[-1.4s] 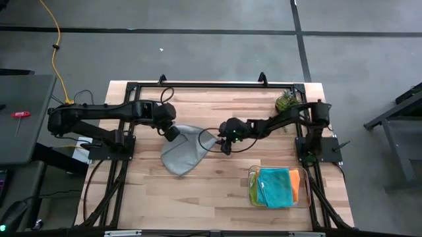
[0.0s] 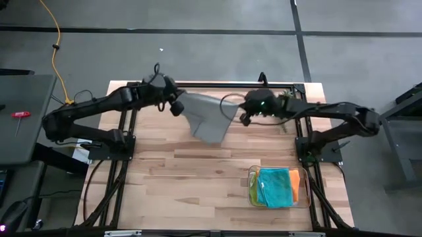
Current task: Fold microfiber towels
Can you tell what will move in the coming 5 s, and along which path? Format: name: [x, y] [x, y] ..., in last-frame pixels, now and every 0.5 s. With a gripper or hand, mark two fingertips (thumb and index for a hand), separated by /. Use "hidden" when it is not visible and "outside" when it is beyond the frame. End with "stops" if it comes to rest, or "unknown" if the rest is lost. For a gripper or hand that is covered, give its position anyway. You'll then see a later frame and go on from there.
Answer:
gray microfiber towel: [210, 117] [212, 98] [212, 114] [207, 138] [208, 144] [207, 113] [207, 92] [209, 111] [211, 125] stops
robot's left gripper: [182, 93]/[182, 93] [190, 83]/[190, 83] [188, 110]/[188, 110] [183, 147]/[183, 147] [182, 149]/[182, 149] [185, 89]/[185, 89] [184, 92]/[184, 92] [184, 133]/[184, 133] [184, 124]/[184, 124] [185, 116]/[185, 116] [187, 111]/[187, 111]
robot's right gripper: [239, 108]/[239, 108] [242, 92]/[242, 92] [244, 108]/[244, 108] [239, 149]/[239, 149] [239, 150]/[239, 150] [248, 90]/[248, 90] [249, 96]/[249, 96] [244, 141]/[244, 141] [244, 129]/[244, 129] [242, 119]/[242, 119] [242, 117]/[242, 117]

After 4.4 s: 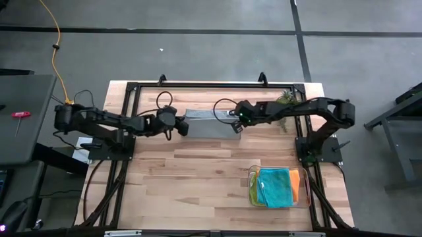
gray microfiber towel: [212, 124] [212, 123] [212, 123] [212, 123] [212, 123] [212, 123] [223, 125] [237, 128] [248, 130] [240, 131] [235, 131]
robot's left gripper: [184, 118]/[184, 118] [187, 111]/[187, 111] [186, 110]/[187, 111] [185, 99]/[188, 101] [192, 113]/[193, 116] [185, 119]/[183, 123] [183, 118]/[181, 122] [184, 117]/[183, 121] [184, 112]/[183, 116] stops
robot's right gripper: [242, 120]/[242, 120] [242, 117]/[242, 117] [242, 116]/[244, 116] [241, 111]/[250, 109] [240, 124]/[248, 124] [237, 126]/[245, 126] [238, 130]/[242, 129] [257, 135]/[257, 135] [271, 127]/[271, 127] [245, 132]/[245, 132] [231, 133]/[231, 133]

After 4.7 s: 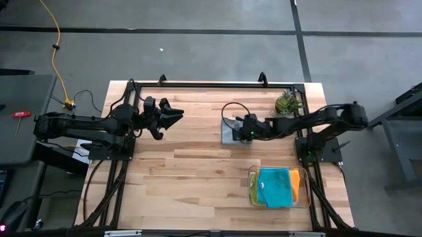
gray microfiber towel: [236, 131] [233, 132] [233, 132] [233, 132] [233, 132] [233, 132] [243, 134] [262, 140] [267, 159] [272, 178] [270, 181]
robot's right gripper: [237, 134]/[237, 134] [230, 132]/[230, 132] [223, 129]/[226, 130] [230, 122]/[237, 123] [242, 134]/[251, 133] [242, 138]/[248, 137] [252, 135]/[252, 135] [268, 134]/[268, 134] [277, 150]/[277, 150] [278, 174]/[278, 174] [277, 176]/[277, 176]

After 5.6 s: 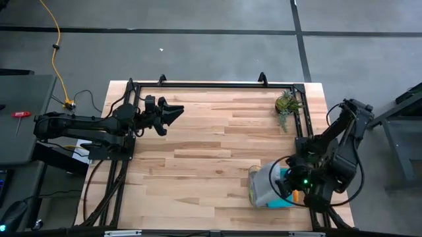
gray microfiber towel: [268, 184] [270, 175] [272, 187] [274, 188] stops
robot's left gripper: [184, 107]/[184, 110] [185, 108]/[185, 111] [185, 108]/[185, 111] [185, 108]/[185, 110] [185, 108]/[185, 111] [185, 108]/[185, 111] [185, 110]/[186, 113] [185, 116]/[184, 119] [182, 110]/[182, 110] [177, 111]/[177, 111] [176, 112]/[176, 112]
robot's right gripper: [276, 182]/[276, 182] [276, 175]/[276, 175] [283, 188]/[283, 188] [288, 192]/[288, 192] [289, 190]/[294, 189] [291, 182]/[300, 179] [275, 185]/[275, 185] [249, 144]/[249, 144] [246, 108]/[246, 108] stops

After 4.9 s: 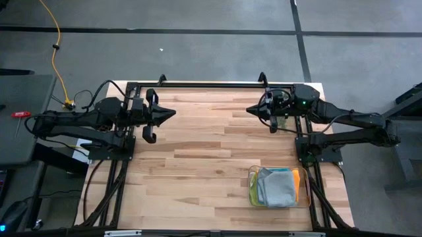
robot's left gripper: [176, 112]/[176, 112] [175, 112]/[175, 112] [175, 112]/[175, 112] [173, 114]/[173, 114] [173, 115]/[173, 115] [172, 121]/[172, 121] [163, 123]/[163, 123] [165, 126]/[165, 126] [169, 134]/[169, 134] stops
robot's right gripper: [246, 110]/[246, 110] [246, 110]/[246, 110] [246, 110]/[246, 110] [246, 111]/[246, 111] [246, 111]/[246, 111] [246, 112]/[246, 112] [246, 112]/[246, 112] [246, 113]/[246, 113] [248, 117]/[248, 117] [257, 123]/[257, 123] [263, 134]/[263, 134]

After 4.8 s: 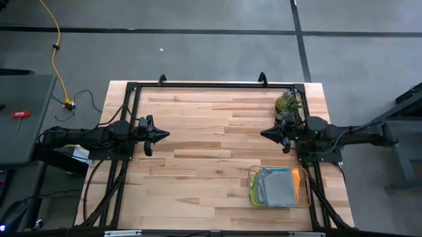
human hand: outside outside outside outside outside [0, 217]/[15, 204] [0, 220]/[10, 208] [0, 221]/[9, 210] [0, 220]/[10, 208] [0, 218]/[12, 206] [0, 217]/[13, 205]

